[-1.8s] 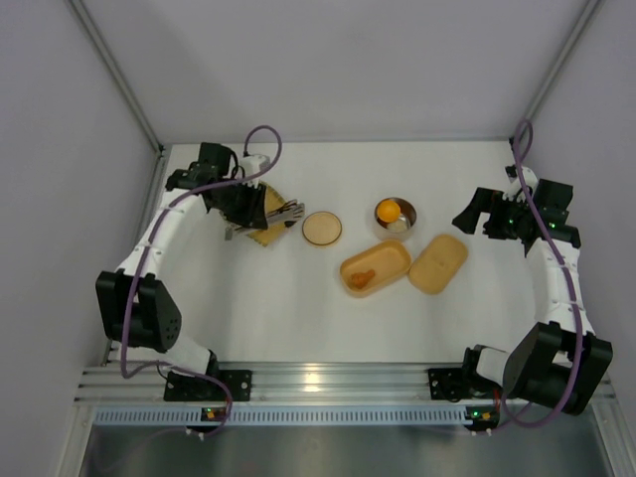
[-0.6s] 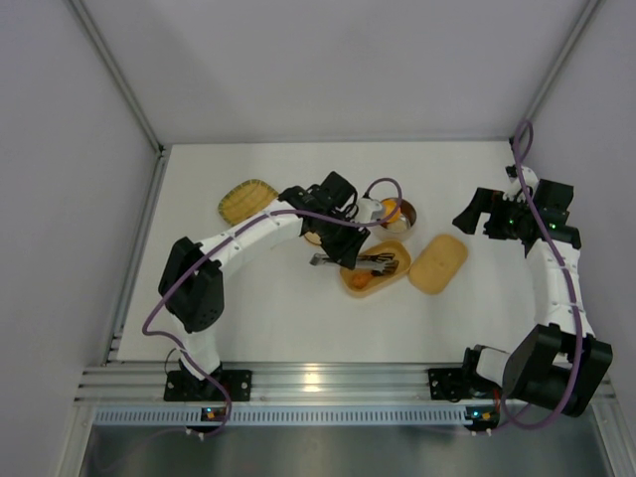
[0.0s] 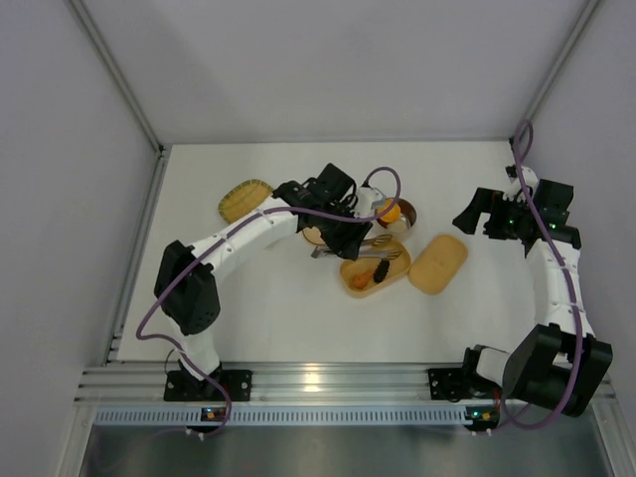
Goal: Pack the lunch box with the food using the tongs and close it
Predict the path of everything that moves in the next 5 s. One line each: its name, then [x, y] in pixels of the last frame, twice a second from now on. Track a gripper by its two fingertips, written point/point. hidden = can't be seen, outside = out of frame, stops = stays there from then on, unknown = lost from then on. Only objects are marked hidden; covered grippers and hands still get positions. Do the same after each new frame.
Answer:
metal tongs: [358, 249] [284, 240] [240, 235] [241, 235] [245, 234] [243, 231] [242, 221] [245, 217] [260, 221] [306, 237] [340, 248]
red-brown food piece: hidden hidden [255, 223] [255, 222] [256, 219] [258, 219] [258, 210] [262, 205] [282, 210] [338, 231] [368, 248]
robot's left gripper: [347, 247]/[356, 257] [259, 220]/[272, 225] [218, 240]/[238, 242] [225, 242]/[244, 243] [231, 242]/[248, 243] [235, 240]/[245, 240] [234, 223]/[242, 224] [235, 222]/[243, 222] [253, 224]/[261, 227] [298, 240]/[305, 245] [329, 250]/[335, 256]

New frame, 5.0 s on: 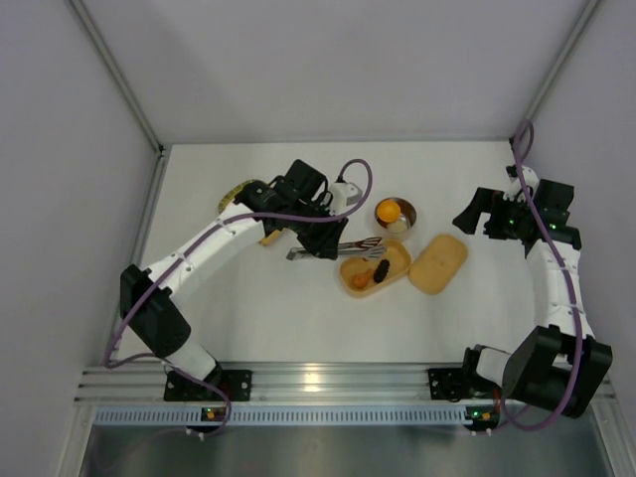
metal tongs: [343, 249] [344, 250] [346, 249] [315, 221] [248, 203] [196, 208] [198, 215] [199, 222] stops
red-brown food piece: [370, 249] [371, 250] [371, 257] stops
robot's left gripper: [330, 250]/[336, 257] [334, 252]/[340, 259] [334, 248]/[343, 258] [329, 239]/[335, 245] [196, 201]/[203, 201] [191, 217]/[198, 216] [194, 241]/[205, 241] [190, 242]/[208, 241] [176, 206]/[201, 207] [220, 202]/[241, 208] [299, 206]/[310, 213]
robot's right gripper: [455, 220]/[484, 224] [455, 221]/[484, 224] [454, 223]/[483, 226] [454, 223]/[483, 226] [454, 223]/[483, 226] [454, 223]/[483, 226] [453, 223]/[482, 227] [453, 223]/[481, 227] [453, 226]/[482, 227] [457, 235]/[487, 235] [457, 236]/[487, 237]

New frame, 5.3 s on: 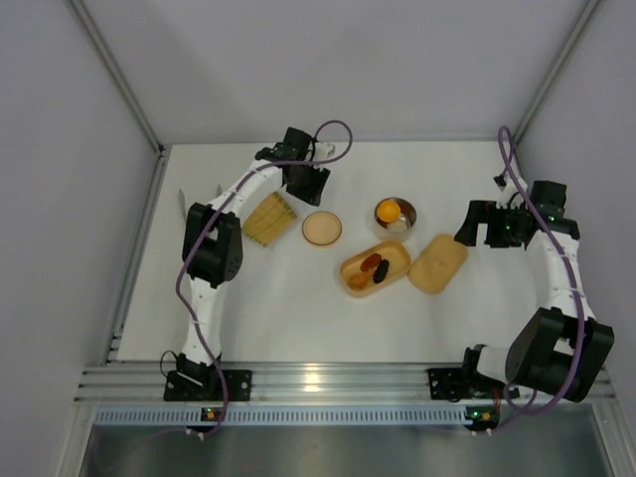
round beige lid: [322, 229] [322, 229] [323, 230] [332, 227] [339, 215] [342, 237] [342, 251] [343, 253] [345, 260] [347, 252] [349, 241]
robot's left gripper: [307, 199]/[319, 205] [309, 209]/[318, 213] [313, 216]/[319, 219] [320, 217]/[320, 217] [325, 205]/[325, 205] [336, 234]/[336, 234] [338, 248]/[338, 248] [339, 250]/[339, 250] [342, 255]/[342, 255] [340, 256]/[340, 256] [307, 215]/[319, 215]
robot's right gripper: [456, 237]/[487, 238] [452, 239]/[480, 237] [451, 237]/[478, 231] [452, 237]/[480, 226] [446, 239]/[469, 208] [386, 274]/[379, 247] [370, 251]/[369, 239] [367, 252]/[368, 240] [362, 254]/[361, 246] [362, 253]/[362, 253] [368, 233]/[368, 233]

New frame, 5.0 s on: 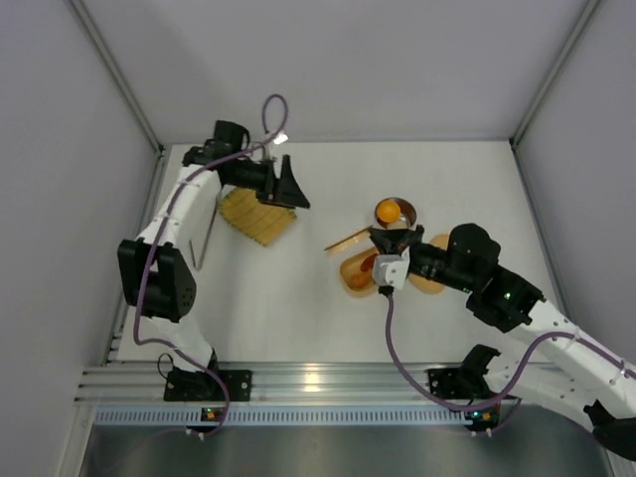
round beige lid: [349, 241] [383, 214] [399, 208] stops
robot's left gripper: [296, 206]/[310, 205] [245, 175]/[268, 177] [249, 190]/[271, 191] [251, 193]/[272, 193] [251, 195]/[272, 194] [252, 195]/[273, 195] [252, 196]/[273, 195] [252, 196]/[273, 195] [252, 198]/[273, 198] [251, 205]/[272, 206] [250, 204]/[272, 206]
robot's right gripper: [369, 230]/[369, 230] [422, 182]/[423, 181] [418, 206]/[418, 206] [418, 209]/[419, 209] [417, 209]/[417, 209] [416, 211]/[417, 211] [415, 211]/[418, 213] [416, 210]/[421, 213] [417, 197]/[425, 198] [410, 200]/[418, 199] [412, 200]/[418, 199]

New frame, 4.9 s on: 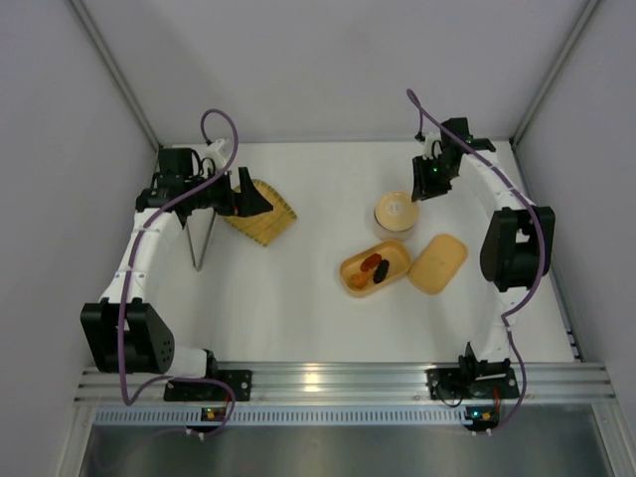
robot's right gripper: [412, 200]/[419, 199] [410, 206]/[413, 206] [410, 205]/[410, 205] [409, 206]/[409, 206] [405, 208]/[413, 207] [395, 187]/[403, 185] [383, 204]/[392, 201] [381, 209]/[390, 204] [380, 210]/[389, 205] [376, 214]/[389, 207] [439, 192]/[453, 187]

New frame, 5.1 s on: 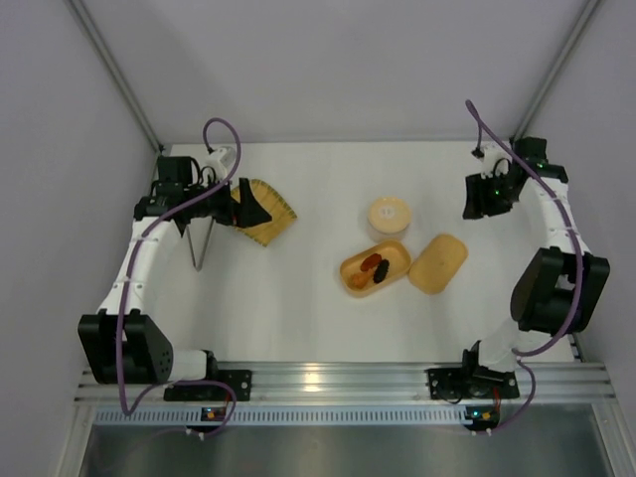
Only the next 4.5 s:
tan oblong lid: [438, 263] [438, 263] [438, 263] [437, 265] [436, 266] [436, 265] [434, 265] [432, 265] [430, 267] [424, 279]
robot's left gripper: [249, 212]/[271, 217] [258, 220]/[279, 228] [269, 225]/[290, 234] [287, 225]/[308, 237] [320, 213]/[341, 225] [369, 237]/[386, 251] [404, 225]/[414, 243] [414, 236]/[424, 252] [420, 232]/[430, 249] [428, 247]/[429, 248]
robot's right gripper: [463, 217]/[475, 214] [470, 244]/[478, 242] [459, 246]/[466, 244] [461, 244]/[462, 244] [464, 248]/[464, 248] [464, 241]/[464, 241] [460, 240]/[460, 240] [458, 237]/[459, 237] stops

